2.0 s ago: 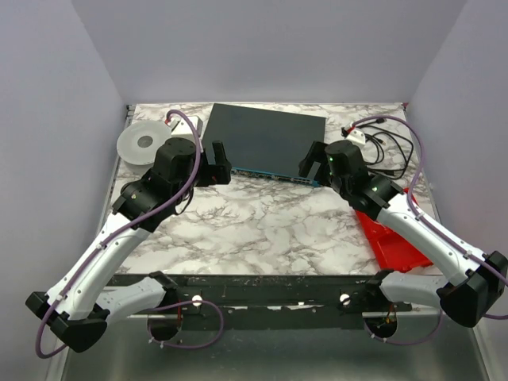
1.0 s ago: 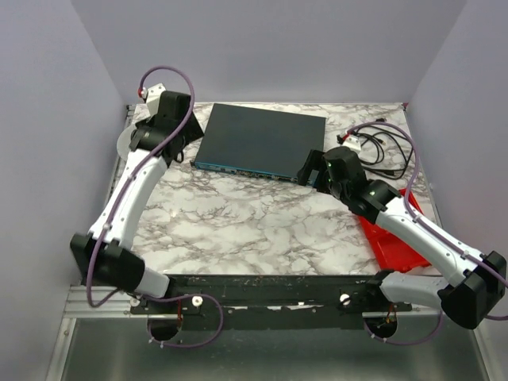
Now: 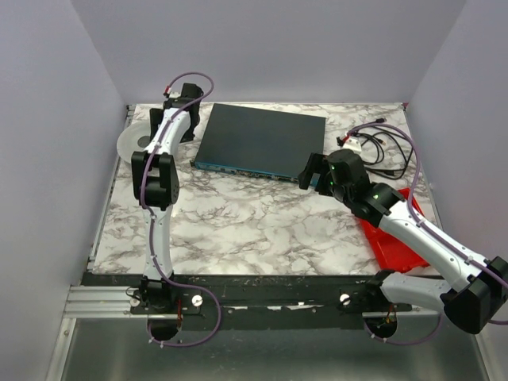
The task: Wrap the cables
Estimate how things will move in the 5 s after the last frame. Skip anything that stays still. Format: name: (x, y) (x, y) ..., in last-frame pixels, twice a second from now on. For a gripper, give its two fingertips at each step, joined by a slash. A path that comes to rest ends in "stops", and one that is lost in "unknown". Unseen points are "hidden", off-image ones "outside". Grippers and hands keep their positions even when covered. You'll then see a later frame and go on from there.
white spool: (145, 144) (145, 144) (139, 144) (138, 142) (153, 143) (169, 175) (199, 199) (231, 202) (241, 201) stops
robot's left gripper: (151, 142)/(173, 142) (149, 146)/(170, 149) (151, 147)/(161, 148) (153, 146)/(153, 146) (163, 142)/(163, 142) (160, 166)/(160, 166) (183, 185)/(183, 185) (222, 188)/(222, 188) (231, 188)/(231, 188) (229, 185)/(240, 184) (227, 184)/(241, 184)
robot's right gripper: (300, 176)/(327, 181) (299, 174)/(326, 178) (299, 176)/(326, 180) (299, 178)/(325, 181) (299, 177)/(325, 181) (295, 171)/(321, 175) (297, 168)/(324, 173) (306, 172)/(333, 180) (309, 175)/(336, 185) (310, 177)/(337, 188) (323, 179)/(349, 192)

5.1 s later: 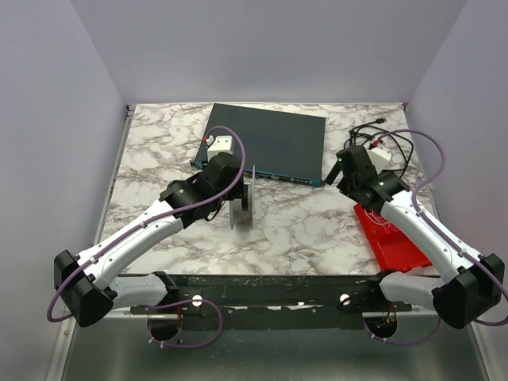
thin white cable: (379, 217) (379, 217) (379, 217) (379, 217) (385, 208) (383, 192) (367, 171) (335, 189) (332, 191) stops
robot's left gripper: (226, 184)/(241, 184) (224, 182)/(239, 181) (223, 180)/(238, 179) (223, 179)/(238, 179) (221, 167)/(239, 167) (231, 158)/(250, 160) (244, 145)/(261, 149) (260, 148)/(274, 155) (259, 148)/(270, 154) (263, 154)/(268, 156) (261, 157)/(265, 159)
robot's right gripper: (335, 178)/(360, 193) (371, 190)/(387, 208) (377, 199)/(388, 217) (383, 207)/(383, 208) (395, 164)/(395, 164) (394, 114)/(394, 114) (341, 107)/(341, 107) (289, 133)/(289, 133) (285, 138)/(285, 138) (285, 139)/(285, 139) (285, 142)/(285, 142)

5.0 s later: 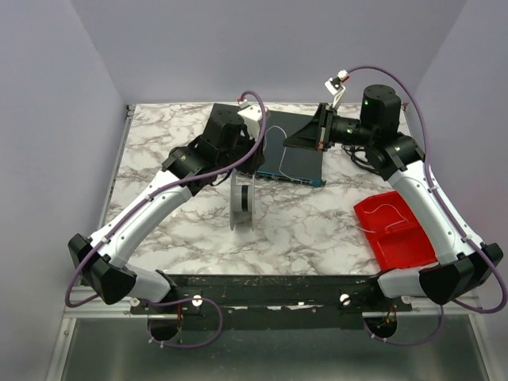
thin white cable: (331, 192) (331, 192) (331, 192) (331, 192) (331, 192) (326, 196) (319, 202) (313, 209) stops
robot's left gripper: (260, 158)/(265, 160) (258, 158)/(263, 160) (260, 152)/(264, 154) (256, 151)/(264, 154) (252, 146)/(260, 150) (255, 154)/(263, 158) (240, 164)/(250, 167) (227, 177)/(240, 181) (227, 185)/(240, 188) (229, 190)/(239, 192) (230, 191)/(238, 193)
robot's right gripper: (285, 142)/(285, 142) (285, 142)/(285, 142) (285, 142)/(285, 142) (285, 143)/(285, 143) (284, 144)/(284, 144) (280, 146)/(280, 146) (264, 158)/(264, 158) (253, 172)/(253, 172) stops

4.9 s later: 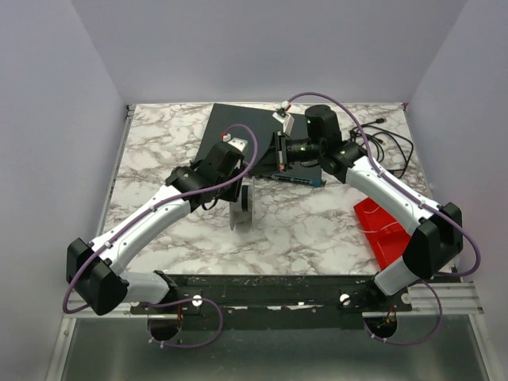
white spool: (242, 198) (242, 198) (243, 198) (235, 185) (232, 165) (232, 157) (233, 152) (227, 137) (218, 110) (234, 128) (245, 162)
thin white cable: (312, 210) (312, 210) (312, 210) (310, 202) (305, 192) (303, 188) (302, 189) (292, 198) (280, 197) (293, 181) (287, 165)
robot's left gripper: (230, 191)/(238, 193) (232, 194)/(236, 195) (232, 193)/(232, 193) (222, 183)/(222, 183) (213, 161)/(213, 161) (216, 155)/(216, 155) (215, 150)/(215, 150) (211, 142)/(211, 142) (201, 114)/(201, 114) (215, 126)/(215, 126) (230, 160)/(230, 160)
robot's right gripper: (251, 173)/(251, 173) (250, 173)/(250, 173) (254, 172)/(254, 172) (268, 161)/(285, 161) (288, 168)/(309, 171) (290, 196)/(309, 194) (277, 203)/(288, 200) (270, 213)/(270, 213) (256, 217)/(256, 217) (264, 157)/(264, 157) (274, 131)/(274, 131)

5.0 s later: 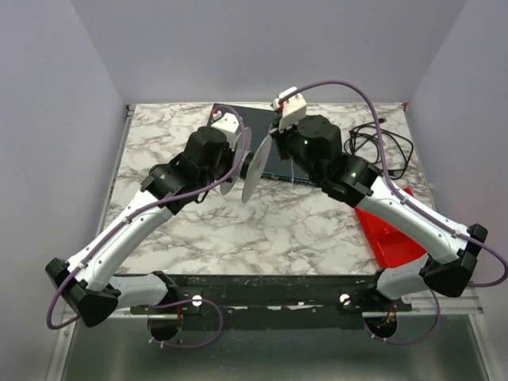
white spool: (245, 164) (254, 167) (260, 155) (263, 136) (250, 113) (236, 100) (223, 93) (216, 91) (233, 121) (252, 154) (260, 159)
thin white cable: (287, 164) (286, 161) (281, 155) (275, 148) (275, 144) (273, 141) (265, 147) (254, 160) (270, 136) (284, 122) (286, 132)
robot's left gripper: (231, 162)/(231, 162) (236, 173)/(236, 173) (237, 155)/(237, 155) (234, 138)/(234, 138) (224, 119)/(224, 119) (212, 111)/(212, 111) (204, 106)/(204, 106) (201, 93)/(201, 93) (222, 109)/(222, 109) (243, 143)/(243, 143) (244, 150)/(244, 150)
robot's right gripper: (276, 128)/(276, 128) (292, 129)/(292, 129) (281, 153)/(286, 151) (269, 164)/(278, 161) (273, 192)/(281, 190) (277, 205)/(283, 203) (274, 209)/(274, 209) (270, 198)/(270, 198) (282, 133)/(282, 133) (308, 87)/(308, 87) (311, 112)/(311, 112)

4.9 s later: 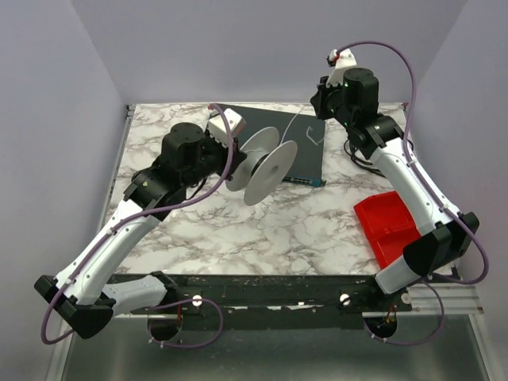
white spool: (260, 165) (260, 136) (270, 120) (254, 96) (242, 90) (243, 103) (257, 133) (264, 152) (260, 149) (262, 141) (263, 126)
thin white cable: (289, 129) (275, 141) (276, 139) (268, 136) (265, 145) (268, 147) (277, 137) (284, 136) (278, 136) (269, 133) (268, 123)
robot's left gripper: (246, 155)/(246, 155) (233, 129)/(233, 129) (241, 117)/(241, 117) (227, 100)/(227, 100) (215, 92)/(215, 92) (224, 99)/(224, 99) (247, 125)/(247, 125) (253, 153)/(253, 153) (239, 142)/(239, 142) (238, 131)/(238, 131) (234, 117)/(234, 117)
robot's right gripper: (313, 99)/(313, 99) (292, 151)/(292, 151) (275, 159)/(275, 159) (262, 183)/(261, 182) (263, 200)/(263, 199) (264, 176)/(264, 176) (278, 137)/(278, 137) (296, 119)/(296, 119) (305, 128)/(305, 128) (284, 143)/(286, 142) (278, 149)/(282, 148)

